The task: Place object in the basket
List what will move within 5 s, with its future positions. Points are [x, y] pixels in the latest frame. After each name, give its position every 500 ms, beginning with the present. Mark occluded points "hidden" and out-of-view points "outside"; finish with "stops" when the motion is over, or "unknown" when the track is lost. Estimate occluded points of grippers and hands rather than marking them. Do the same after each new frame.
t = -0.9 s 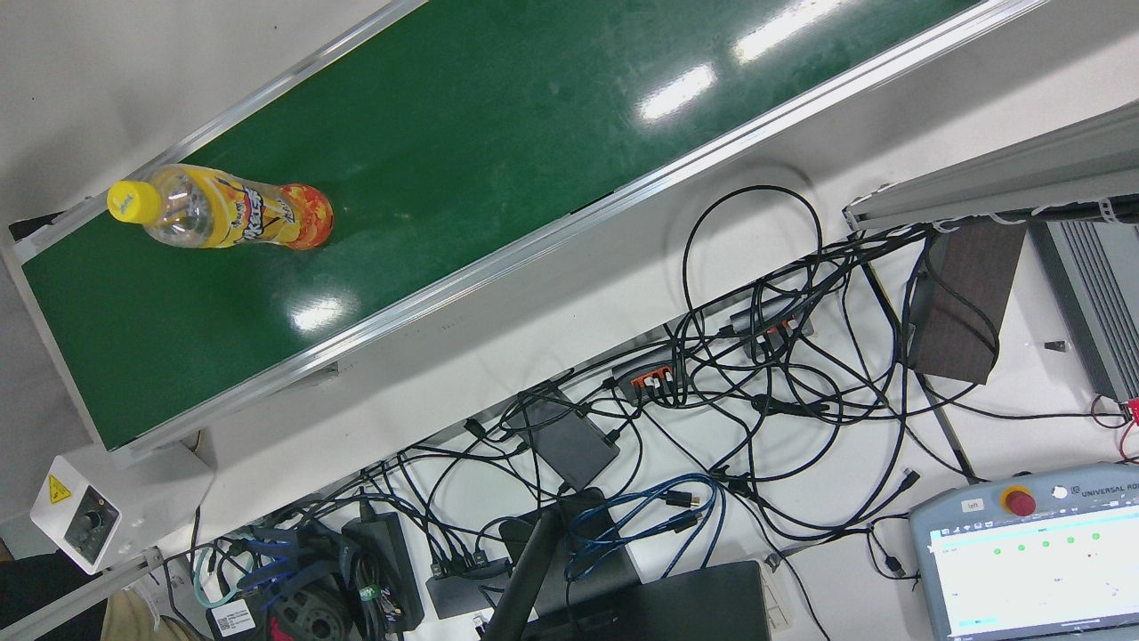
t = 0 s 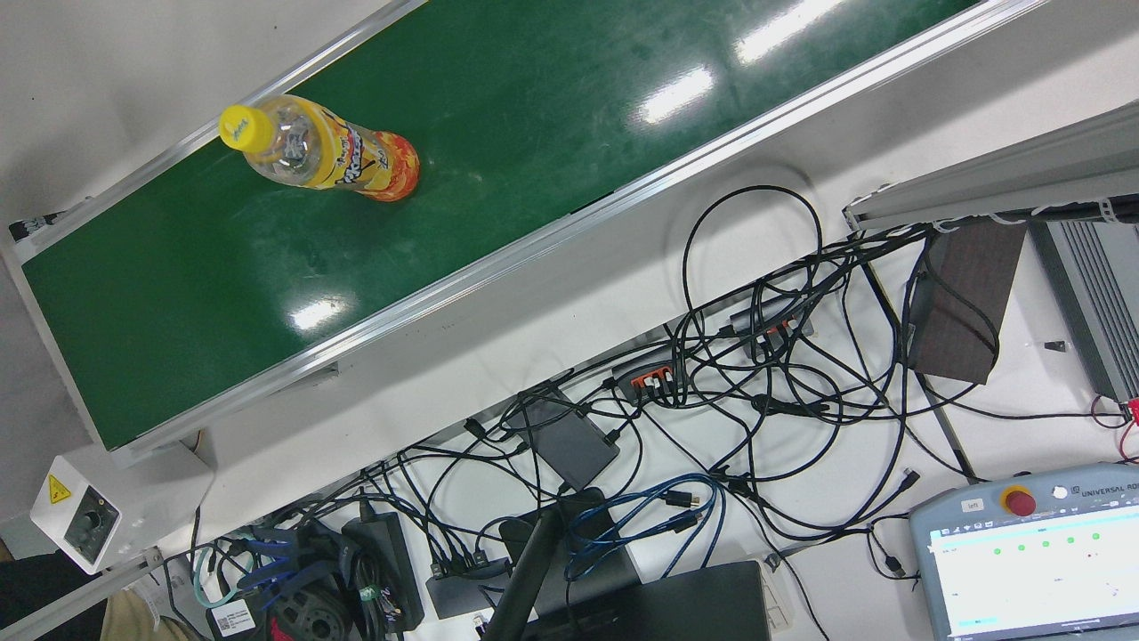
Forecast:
iced tea bottle with yellow cap: [320, 150] [379, 113] [448, 79] [521, 45] [593, 10] hidden hidden hidden hidden hidden hidden

